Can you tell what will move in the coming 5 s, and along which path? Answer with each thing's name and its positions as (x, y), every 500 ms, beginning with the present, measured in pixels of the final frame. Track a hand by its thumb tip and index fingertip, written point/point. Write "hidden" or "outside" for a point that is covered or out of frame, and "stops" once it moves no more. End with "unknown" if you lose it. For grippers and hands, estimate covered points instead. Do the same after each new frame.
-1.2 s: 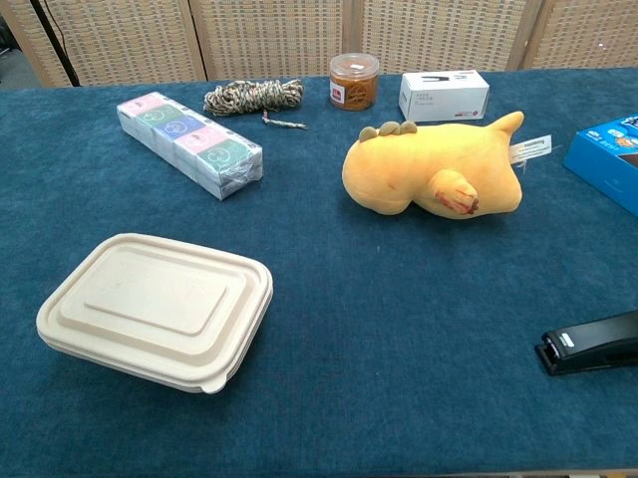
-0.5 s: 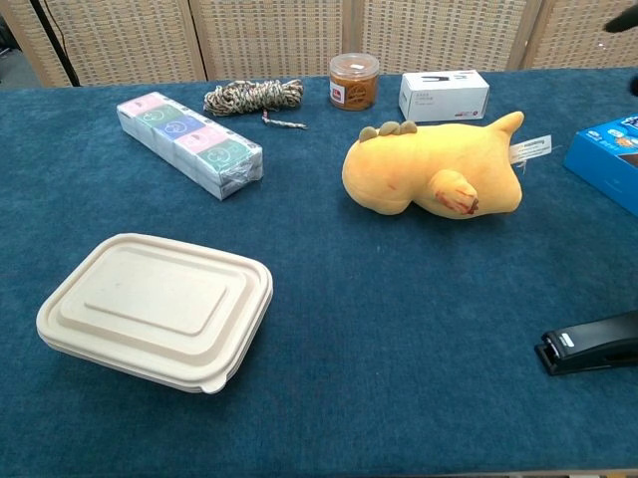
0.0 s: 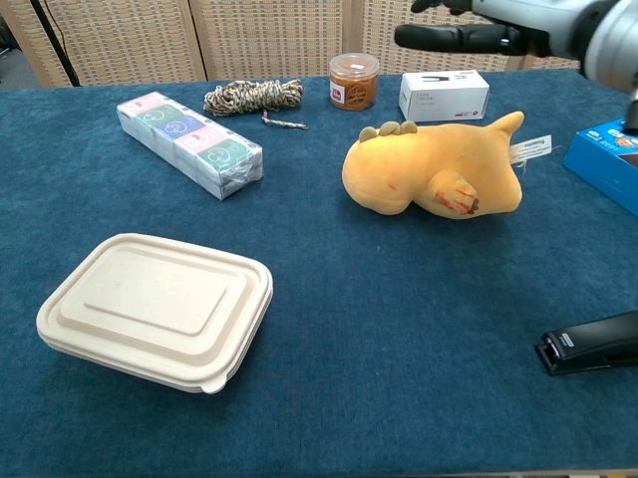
yellow plush dinosaur: (433, 168) (433, 168) (433, 168) (433, 168) (433, 168) (433, 168) (433, 168) (435, 170) (445, 170) (463, 162) (438, 168)
right robot hand: (398, 36)/(414, 9) (325, 45)/(356, 33) (283, 95)/(322, 74) (263, 119)/(305, 97) (289, 124)/(328, 102) (345, 107)/(378, 90) (323, 107)/(356, 90) (295, 129)/(331, 107) (345, 126)/(376, 111) (402, 106)/(428, 98) (331, 106)/(361, 81)

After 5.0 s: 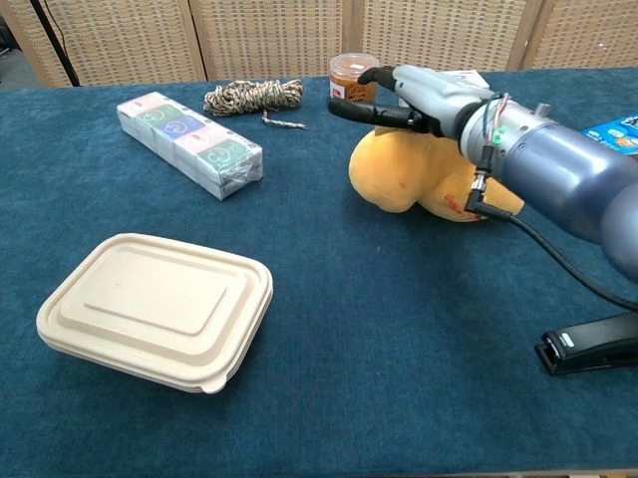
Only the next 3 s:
yellow plush dinosaur: (438, 168) (434, 169) (451, 167) (469, 154) (440, 167) (435, 170) (435, 170)
right robot hand: (331, 106)/(361, 81) (294, 142)/(326, 110) (371, 131)/(397, 111) (427, 110)/(459, 94) (404, 95)/(424, 74) (411, 71)/(426, 35) outside

